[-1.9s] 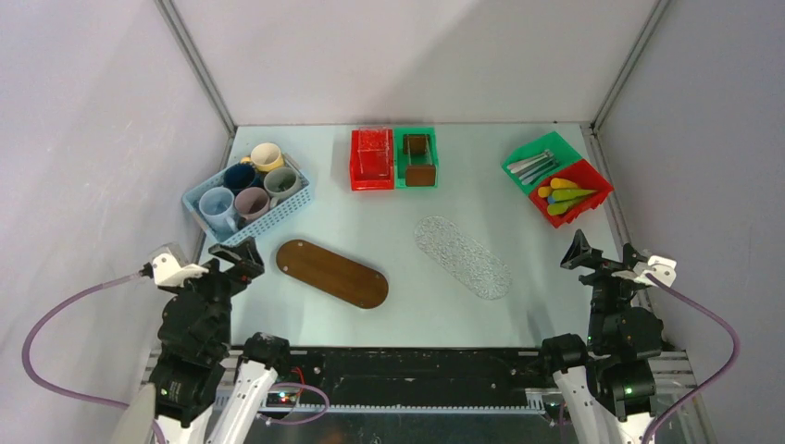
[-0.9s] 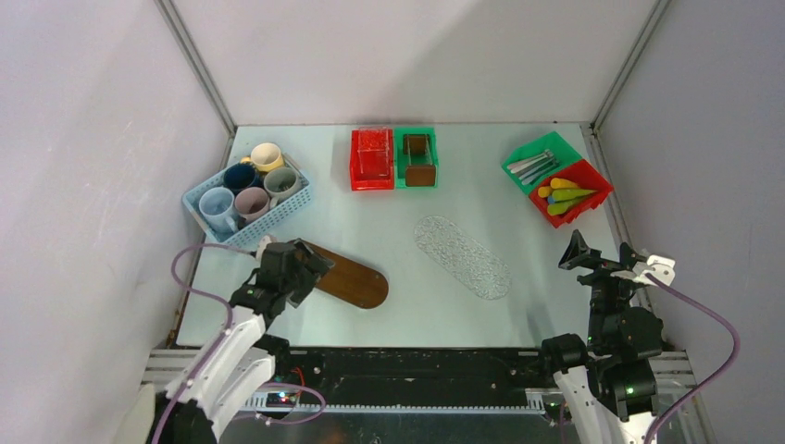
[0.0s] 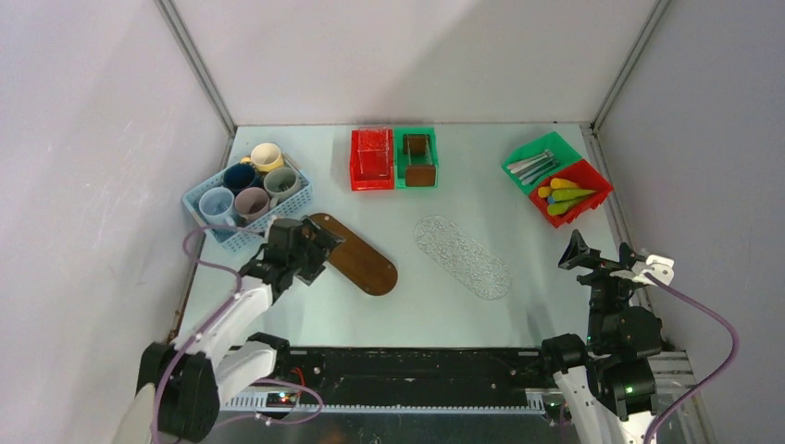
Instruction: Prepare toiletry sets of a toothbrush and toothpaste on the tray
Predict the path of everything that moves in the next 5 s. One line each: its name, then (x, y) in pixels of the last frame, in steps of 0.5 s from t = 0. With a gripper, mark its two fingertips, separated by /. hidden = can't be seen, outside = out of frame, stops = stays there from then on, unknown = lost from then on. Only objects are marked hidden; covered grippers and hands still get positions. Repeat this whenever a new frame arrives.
light blue mug: (220, 209) (220, 209) (220, 209) (220, 209) (220, 208) (220, 207) (221, 206) (221, 204) (223, 179) (269, 164) (318, 192)
robot's left gripper: (324, 265)/(341, 239) (251, 240)/(273, 209) (199, 204)/(224, 180) (198, 205)/(219, 186) (206, 219)/(216, 200) (210, 220)/(215, 203) (212, 218)/(212, 216) (212, 215)/(212, 215) (189, 186)/(189, 186) (252, 161)/(252, 161) (306, 188)/(306, 188)
robot's right gripper: (577, 229)/(621, 241) (574, 230)/(618, 240) (573, 229)/(618, 240) (572, 230)/(616, 240) (566, 229)/(610, 239) (559, 230)/(603, 238) (558, 230)/(602, 238) (562, 230)/(606, 238) stops

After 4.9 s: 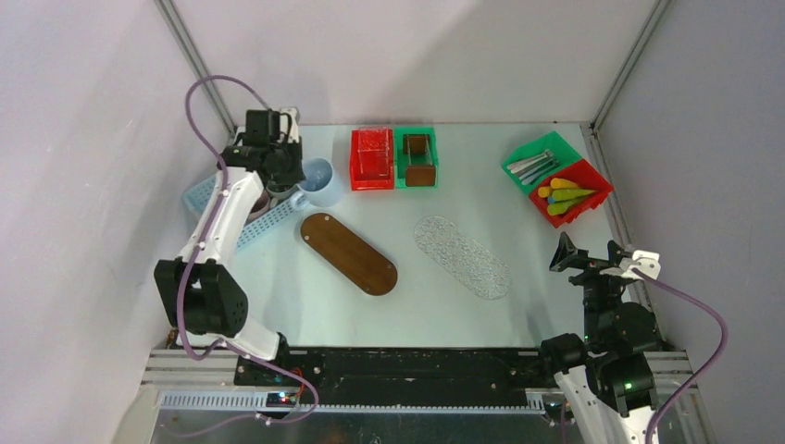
light blue mug: (318, 184) (320, 217) (319, 221) stops
robot's left gripper: (301, 176)/(301, 176) (306, 209)/(306, 209) (302, 216)/(302, 216) (301, 216)/(303, 216) (290, 217)/(312, 218) (271, 196)/(307, 195) (282, 147)/(320, 140) (326, 125)/(354, 118) (348, 129)/(361, 126) (360, 141)/(364, 140) (360, 142)/(360, 142)

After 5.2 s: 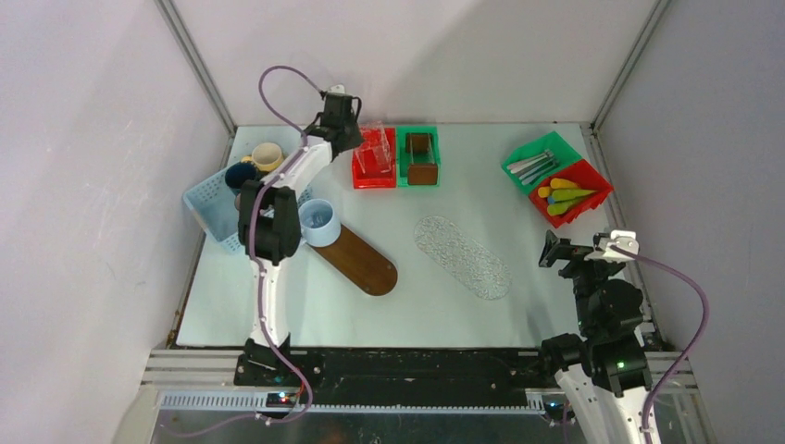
clear toothbrush holder: (374, 148) (377, 129) (384, 163) (386, 199) (387, 213) (387, 221) (371, 230) (356, 242) (349, 250) stops
robot's left gripper: (358, 139)/(358, 139) (355, 112)/(355, 112) (363, 158)/(363, 158) (369, 193)/(369, 193) (373, 203)/(373, 203) (361, 211)/(370, 208) (274, 211)/(311, 201) (245, 223)/(286, 213) (252, 226)/(292, 218) (257, 224)/(297, 217) (262, 224)/(302, 218)
robot's right gripper: (549, 230)/(593, 233) (524, 216)/(566, 210) (469, 203)/(501, 180) (421, 197)/(439, 171) (401, 208)/(410, 193) (406, 209)/(407, 207) (388, 212)/(389, 209) (371, 222)/(372, 220) (363, 238)/(365, 236) (362, 234)/(363, 232) (351, 237)/(362, 224)

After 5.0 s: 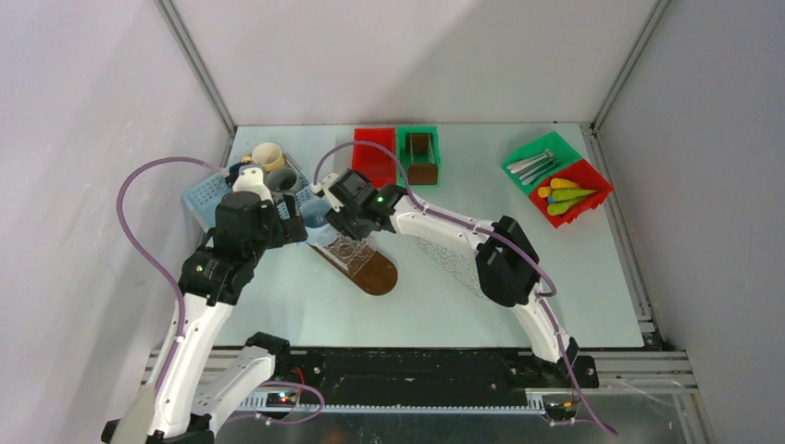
robot's left gripper: (263, 224)/(302, 219) (295, 224)/(333, 225) (328, 227)/(363, 239) (330, 229)/(363, 245) (330, 229)/(362, 245) (329, 229)/(361, 247) (332, 225)/(364, 244) (326, 198)/(363, 212) (251, 186)/(290, 181) (219, 201)/(250, 190) (223, 206)/(241, 199)
robot's right gripper: (350, 238)/(362, 223) (388, 203)/(415, 184) (460, 201)/(494, 189) (483, 204)/(521, 195) (487, 206)/(524, 198) (487, 207)/(524, 199) (489, 209)/(527, 200) (511, 211)/(553, 202) (533, 227)/(577, 223) stops

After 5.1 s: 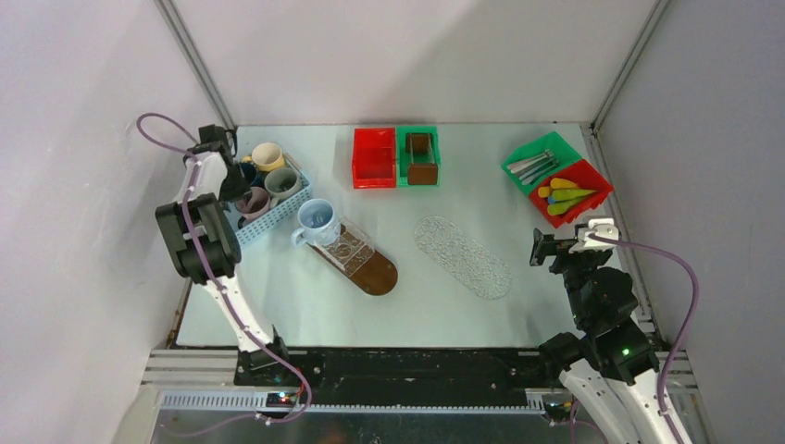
pink mug: (253, 206) (251, 203) (242, 186) (270, 179) (338, 214) (375, 246) (382, 258) (381, 265) stops
robot's left gripper: (230, 209)/(245, 203) (241, 213)/(242, 212) (225, 190)/(226, 190) (255, 177)/(256, 177) (327, 209)/(329, 209) (362, 247)/(364, 247) (367, 257)/(368, 257) (367, 264)/(368, 264) (361, 264)/(371, 264) (356, 258)/(377, 259) (373, 249)/(395, 252)

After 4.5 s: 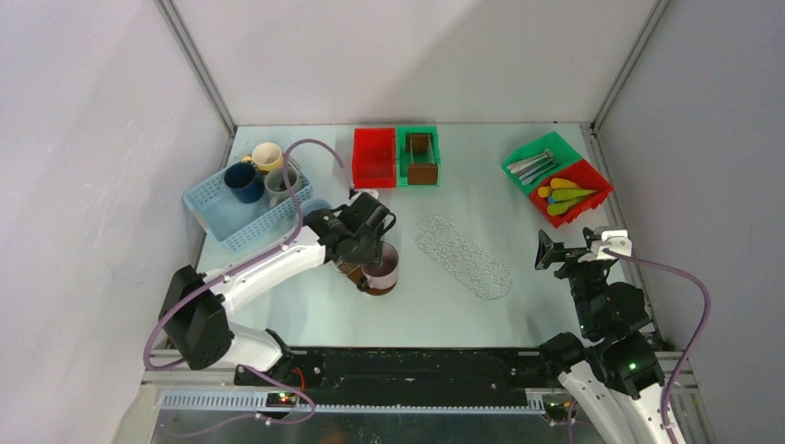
robot's left gripper: (356, 257)/(377, 259) (375, 248)/(398, 252) (384, 259)/(403, 265) (391, 269)/(394, 270) stops

